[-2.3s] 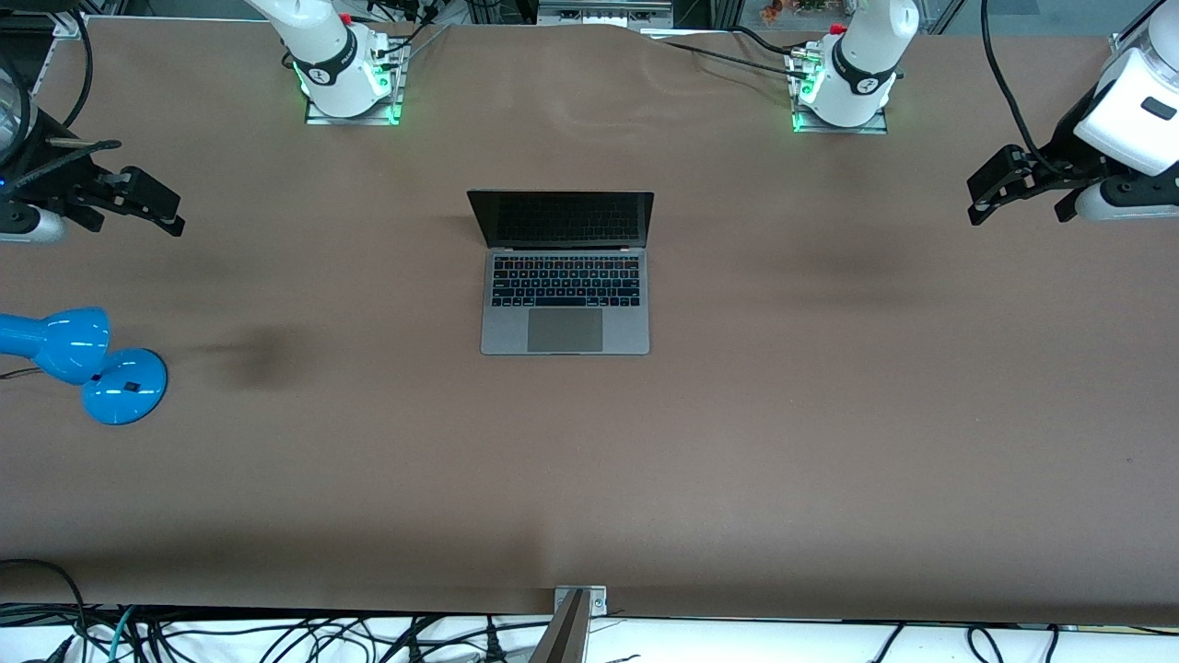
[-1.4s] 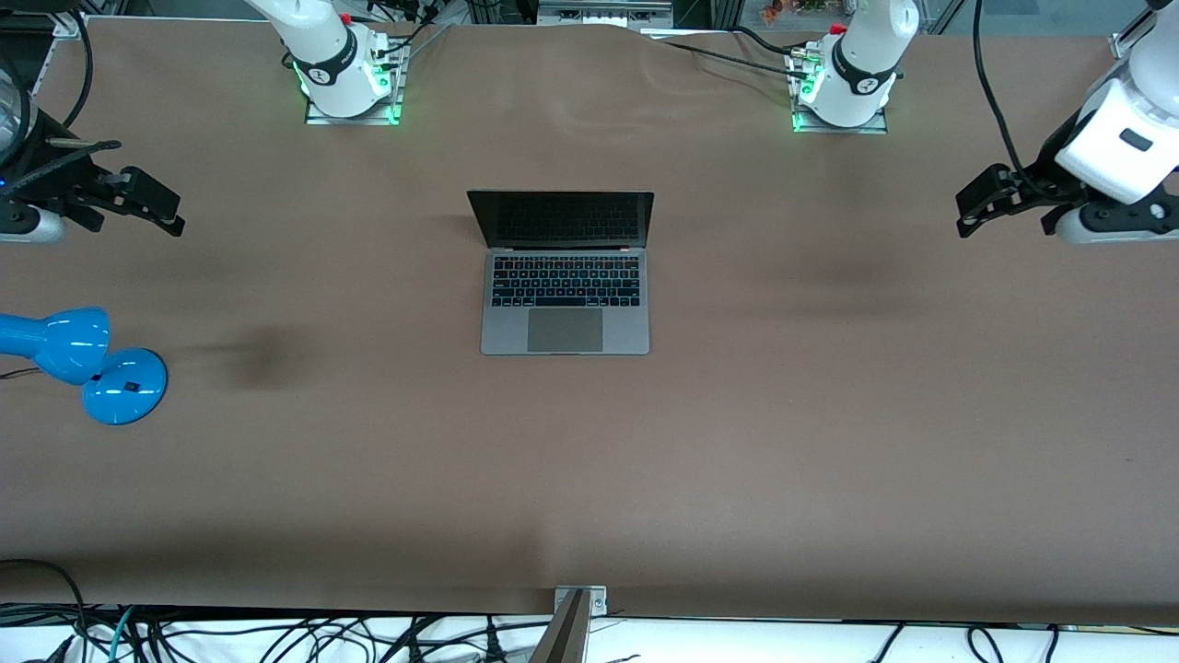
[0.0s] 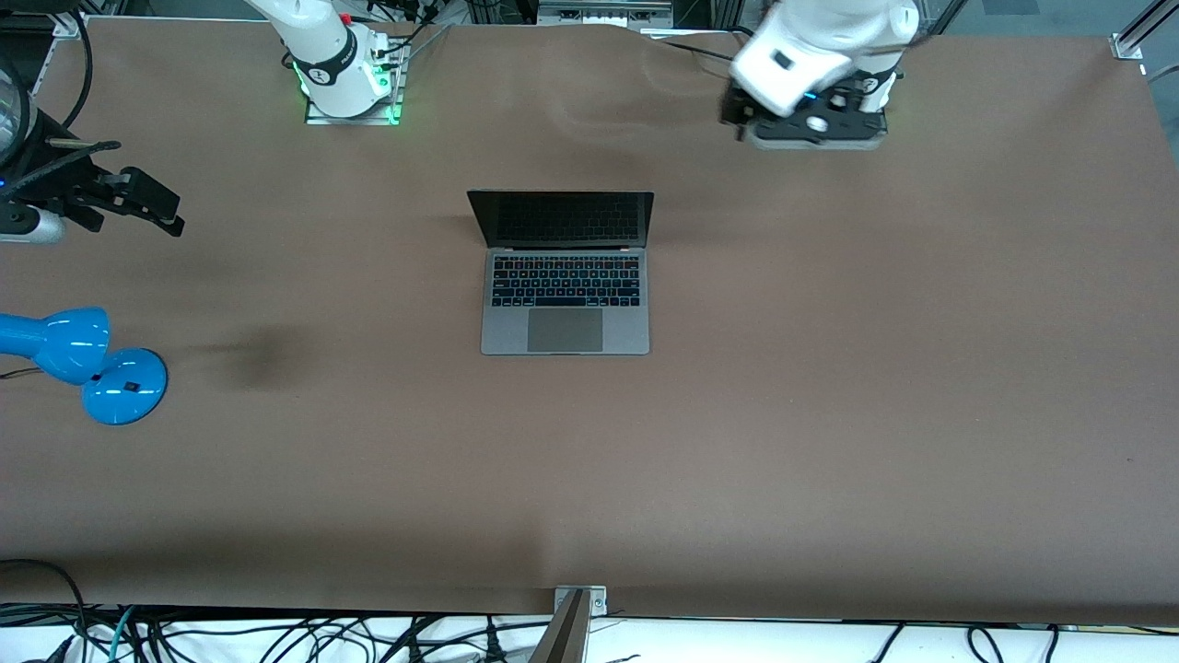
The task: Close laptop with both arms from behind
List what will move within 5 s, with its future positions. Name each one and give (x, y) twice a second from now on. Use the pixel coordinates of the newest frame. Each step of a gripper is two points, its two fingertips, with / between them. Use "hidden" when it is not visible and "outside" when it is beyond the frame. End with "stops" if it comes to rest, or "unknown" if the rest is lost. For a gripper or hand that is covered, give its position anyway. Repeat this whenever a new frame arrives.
grey laptop: (564, 273) (564, 273) (564, 273) (564, 273) (564, 273) (564, 273) (564, 276) (564, 284) (564, 296) stops
robot's left gripper: (741, 136)/(812, 135) (657, 109)/(721, 107) (618, 111)/(676, 106) (598, 119)/(619, 114) (611, 132)/(611, 131) (620, 161)/(620, 161) (629, 189)/(629, 189) (634, 209)/(635, 209) (635, 233)/(635, 233) (638, 255)/(639, 255) (640, 282)/(640, 282)
robot's right gripper: (108, 228)/(181, 233) (110, 226)/(184, 231) (199, 190)/(268, 185) (320, 170)/(382, 153) (408, 165)/(458, 155) (472, 144)/(478, 143) (496, 160)/(496, 160) (494, 188)/(495, 188) (493, 216)/(493, 216) (495, 248)/(495, 248) (496, 270)/(497, 270)

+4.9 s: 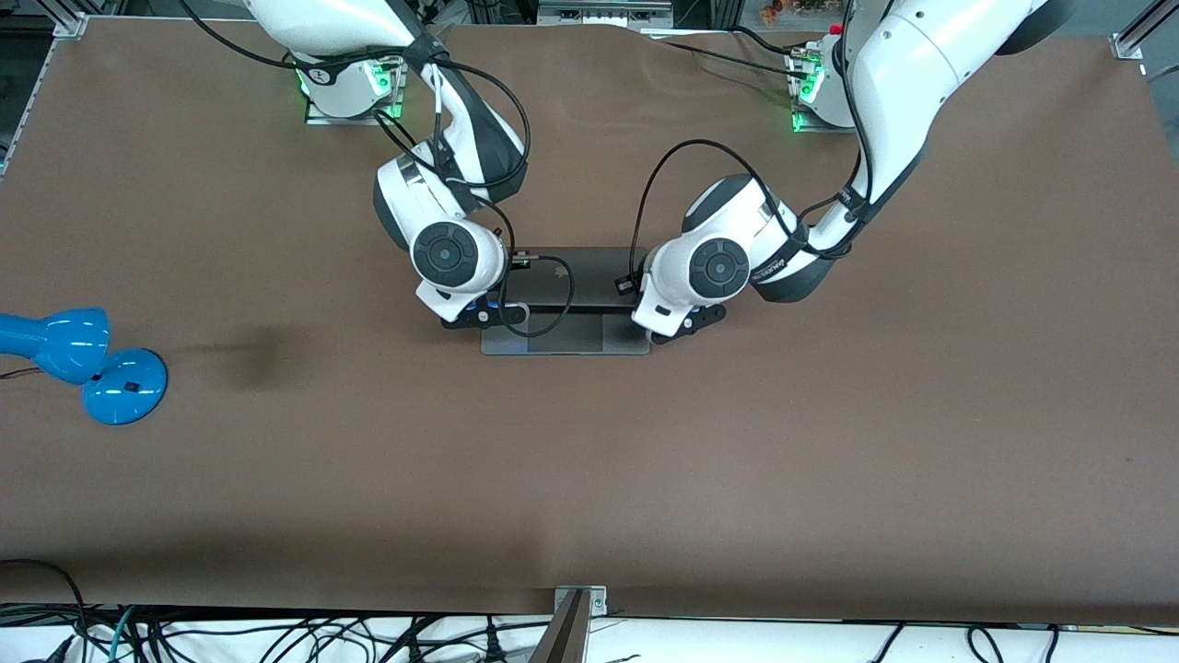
robot's left gripper: (639, 276)/(639, 276) (635, 294)/(635, 294) (634, 302)/(635, 302) (634, 310)/(638, 308) (641, 327)/(677, 311) (752, 317)/(809, 303) (873, 256)/(945, 248) (957, 177)/(1035, 171) (979, 178)/(1055, 174) (985, 177)/(1062, 173) (994, 181)/(1071, 176)
robot's right gripper: (496, 264)/(496, 264) (505, 296)/(505, 296) (506, 313)/(506, 313) (507, 316)/(508, 316) (496, 328)/(515, 327) (401, 323)/(455, 327) (301, 324)/(360, 333) (223, 323)/(285, 329) (123, 280)/(192, 287) (76, 215)/(149, 223) (98, 218)/(170, 225)

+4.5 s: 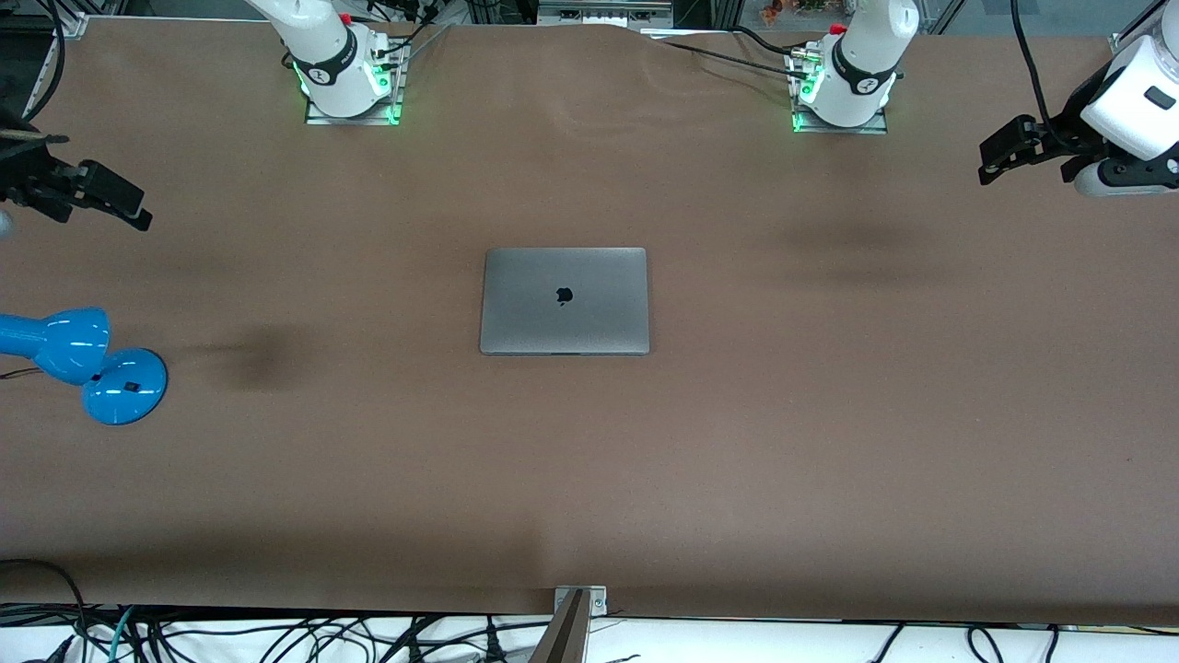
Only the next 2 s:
robot's right gripper: (77, 219)/(150, 226) (96, 217)/(168, 224) stops

